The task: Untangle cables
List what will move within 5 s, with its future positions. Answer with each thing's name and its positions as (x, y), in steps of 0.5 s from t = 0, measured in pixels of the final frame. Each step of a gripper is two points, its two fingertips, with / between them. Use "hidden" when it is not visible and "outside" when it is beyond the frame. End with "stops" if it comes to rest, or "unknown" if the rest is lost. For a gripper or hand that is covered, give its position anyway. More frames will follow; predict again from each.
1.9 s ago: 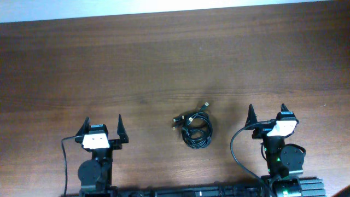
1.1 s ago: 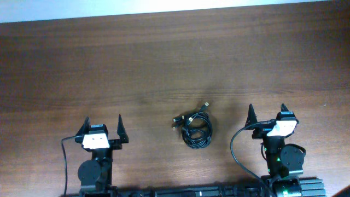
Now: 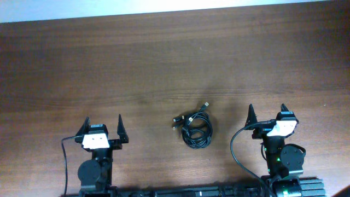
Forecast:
robot's left gripper: (89, 118)/(119, 115) (85, 120)/(116, 117) (84, 112)/(116, 110) (91, 109)/(122, 108) (94, 109)/(123, 107) (94, 108)/(123, 107) (94, 107)/(123, 106) (94, 105)/(123, 103) (103, 104)/(131, 104) (110, 102)/(137, 103) (110, 102)/(137, 103)
robot's right gripper: (251, 105)/(280, 105) (251, 105)/(280, 105) (251, 105)/(280, 105) (251, 105)/(280, 105) (251, 105)/(280, 105) (251, 105)/(280, 105) (251, 105)/(280, 105) (251, 105)/(280, 105) (252, 104)/(282, 103) (252, 103)/(284, 99) (241, 88)/(270, 84)

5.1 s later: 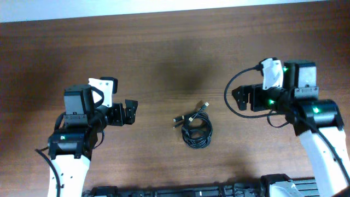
tangled black cables: (195, 128) (195, 128) (195, 128) (195, 128) (194, 127) (198, 80) (215, 75) (231, 67) (220, 68) (214, 67) (212, 67)
robot's left gripper: (110, 102)/(137, 103) (112, 101)/(138, 102) (112, 101)/(138, 102) (112, 100)/(138, 101) (111, 100)/(138, 101) (131, 96)/(153, 100) (147, 98)/(165, 97) (160, 88)/(178, 90) (176, 89)/(192, 82) (194, 92)/(210, 87) (186, 85)/(203, 78)
robot's right gripper: (233, 93)/(258, 89) (206, 122)/(225, 121) (200, 119)/(218, 116) (198, 122)/(210, 119) (204, 123)/(204, 123) (212, 75)/(212, 75) (206, 71)/(206, 71) (250, 72)/(250, 72) (234, 71)/(235, 71) (231, 71)/(231, 71) (231, 72)/(231, 72)

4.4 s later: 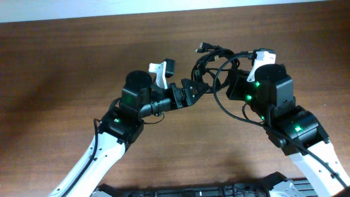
tangled black cables: (214, 67) (212, 67) (210, 67) (209, 67) (210, 66) (209, 60) (213, 76) (212, 84) (205, 92) (203, 86) (202, 83)
robot's left gripper: (193, 92)/(209, 86) (186, 85)/(204, 78) (191, 82)/(199, 79) (194, 77)/(194, 77) (192, 72)/(192, 72) (190, 56)/(190, 56) (203, 77)/(203, 77) (199, 82)/(199, 82) (192, 90)/(192, 90) (190, 74)/(190, 74) (190, 69)/(190, 69)
robot's right gripper: (231, 71)/(232, 71) (231, 72)/(231, 72) (225, 72)/(225, 72) (225, 71)/(225, 71) (213, 75)/(235, 72) (234, 74)/(259, 72) (227, 90)/(241, 83) (227, 92)/(239, 86) (213, 103)/(218, 96) (215, 99)/(216, 98) (219, 97)/(219, 97)

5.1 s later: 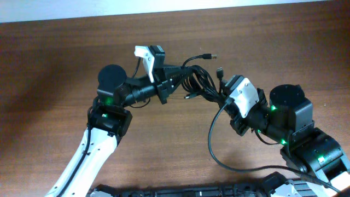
tangled black cables: (202, 82) (201, 81) (200, 80) (198, 65) (197, 65) (199, 87) (198, 94) (201, 99) (199, 101) (197, 99) (202, 98)
robot's left gripper: (190, 69)/(190, 69) (191, 76)/(191, 76) (188, 65)/(188, 65) (183, 49)/(183, 49) (177, 45)/(177, 45) (193, 87)/(193, 87) (195, 98)/(195, 98) (205, 90)/(205, 90) (202, 73)/(202, 73) (202, 74)/(202, 74) (204, 76)/(204, 76)
robot's right gripper: (218, 100)/(221, 96) (218, 99)/(220, 96) (219, 97)/(219, 97) (219, 96)/(219, 96) (214, 108)/(230, 89) (215, 98)/(224, 88) (212, 96)/(226, 82) (210, 98)/(227, 82) (204, 96)/(220, 78) (210, 96)/(228, 81) (232, 86)/(262, 80)

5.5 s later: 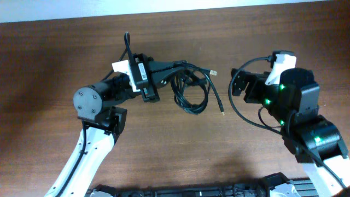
tangled black cables: (194, 88) (187, 76) (185, 66) (183, 65) (179, 64) (186, 63) (184, 62) (187, 60) (187, 56) (185, 59) (184, 64)
robot's left gripper: (187, 64)/(187, 64) (177, 46)/(177, 46) (170, 36)/(170, 36) (168, 35)/(168, 35) (168, 40)/(188, 57) (151, 71)/(166, 74) (165, 82)/(178, 84) (167, 84)/(185, 87) (164, 82)/(181, 84) (167, 75)/(185, 79) (146, 89)/(170, 85)
robot's right gripper: (233, 71)/(261, 73) (200, 71)/(217, 69) (202, 73)/(213, 74) (185, 75)/(189, 77) (189, 65)/(189, 65) (198, 64)/(198, 64) (195, 65)/(196, 65) (200, 63)/(200, 63) (200, 59)/(200, 59) (198, 61)/(199, 61) (198, 64)/(198, 63)

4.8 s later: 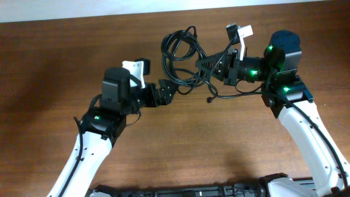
tangled black cables: (184, 61) (184, 68) (183, 72) (182, 74) (179, 75) (176, 78) (182, 82) (191, 88) (197, 85) (200, 82) (196, 90)
robot's left gripper: (156, 86)/(178, 84) (145, 86)/(169, 85) (135, 78)/(163, 85) (143, 77)/(167, 77) (154, 76)/(169, 76) (165, 77)/(165, 77) (179, 85)/(179, 85) (178, 90)/(178, 90) (167, 78)/(167, 79) (162, 70)/(168, 96) (154, 70)/(167, 84)
robot's right gripper: (198, 63)/(198, 63) (198, 68)/(198, 68) (198, 72)/(198, 72) (196, 75)/(196, 75) (188, 77)/(188, 77) (185, 82)/(185, 82) (191, 78)/(191, 78) (199, 79)/(199, 79) (200, 78)/(200, 78) (208, 75)/(209, 75) (204, 81)/(204, 81)

